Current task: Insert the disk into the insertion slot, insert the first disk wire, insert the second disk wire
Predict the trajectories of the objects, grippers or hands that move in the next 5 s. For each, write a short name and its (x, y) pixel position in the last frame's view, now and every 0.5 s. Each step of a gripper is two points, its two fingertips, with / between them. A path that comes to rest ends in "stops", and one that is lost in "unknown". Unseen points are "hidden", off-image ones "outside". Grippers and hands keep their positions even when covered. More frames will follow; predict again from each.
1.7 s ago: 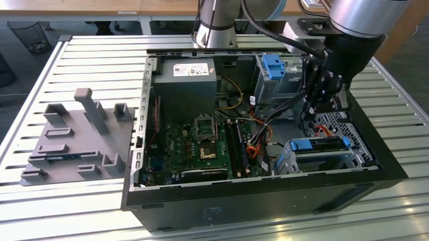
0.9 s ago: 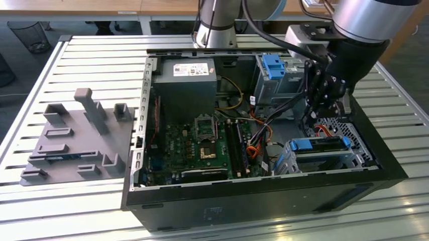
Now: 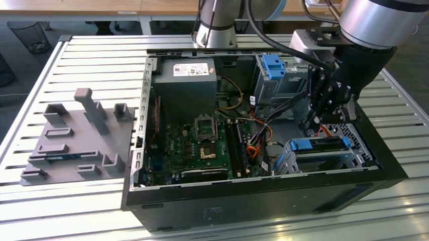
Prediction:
gripper: (310, 125)/(311, 127) (310, 125)/(311, 127) (310, 126)/(311, 128) (311, 128)/(313, 130) (312, 130)/(313, 132) (313, 131)/(314, 133) (314, 133)/(315, 135) (313, 131)/(314, 133) (314, 133)/(315, 136) stops

